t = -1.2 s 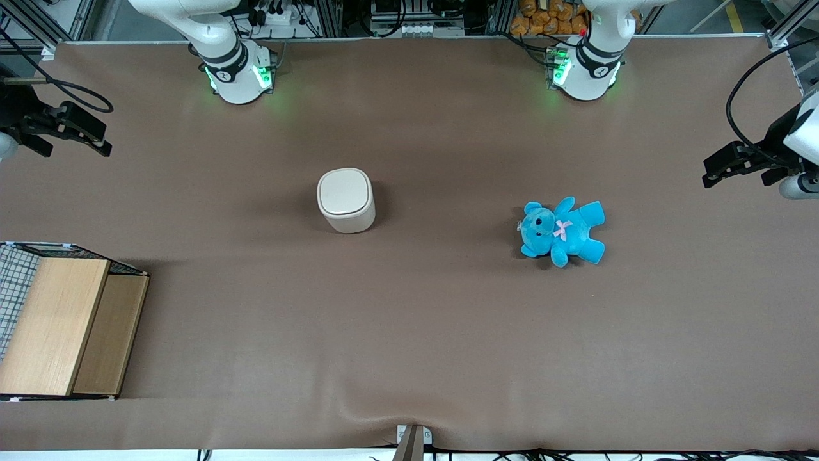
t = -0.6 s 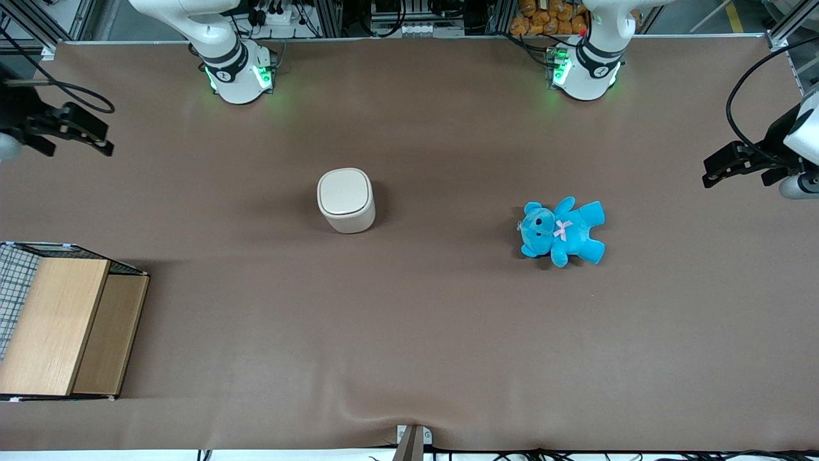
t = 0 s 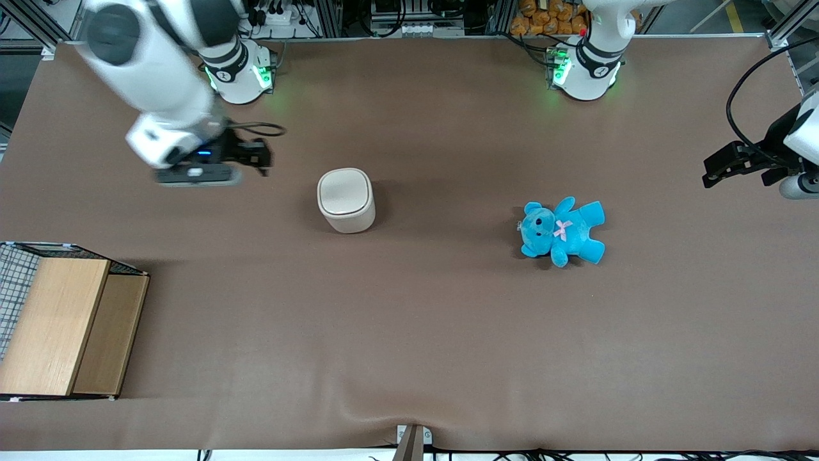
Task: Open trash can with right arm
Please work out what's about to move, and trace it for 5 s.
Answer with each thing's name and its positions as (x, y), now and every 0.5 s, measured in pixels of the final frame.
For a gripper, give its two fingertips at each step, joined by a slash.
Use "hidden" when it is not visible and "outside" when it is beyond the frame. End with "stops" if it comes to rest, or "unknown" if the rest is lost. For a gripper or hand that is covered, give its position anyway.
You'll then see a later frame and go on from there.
gripper: (225, 174)/(264, 173) (303, 176)/(306, 176) (317, 189)/(317, 189) (327, 194)/(327, 194) (328, 196)/(328, 195) (327, 196)/(328, 196) (328, 197)/(328, 197) (308, 190)/(318, 190) (196, 177)/(243, 180) (97, 143)/(151, 145) (22, 137)/(76, 137)

